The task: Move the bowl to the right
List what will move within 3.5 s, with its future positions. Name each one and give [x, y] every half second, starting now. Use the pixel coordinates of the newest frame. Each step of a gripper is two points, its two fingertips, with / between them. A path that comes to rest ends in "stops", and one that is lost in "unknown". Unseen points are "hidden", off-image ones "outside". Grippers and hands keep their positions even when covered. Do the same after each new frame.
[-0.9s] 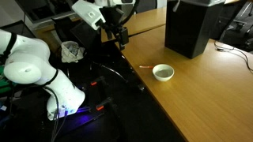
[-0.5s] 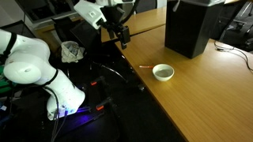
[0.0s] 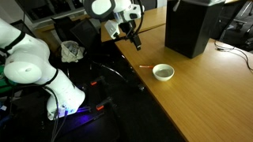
white bowl: [163, 73] [163, 73] [163, 73] [163, 73] [164, 74] [167, 80] [170, 86] [170, 88]
gripper: [139, 49]/[133, 42] [153, 60]/[150, 54] [158, 64]/[155, 59] [161, 70]/[158, 66] [161, 70]/[160, 69] [166, 74]/[165, 73] [170, 82]/[170, 81] [169, 84]/[170, 81]

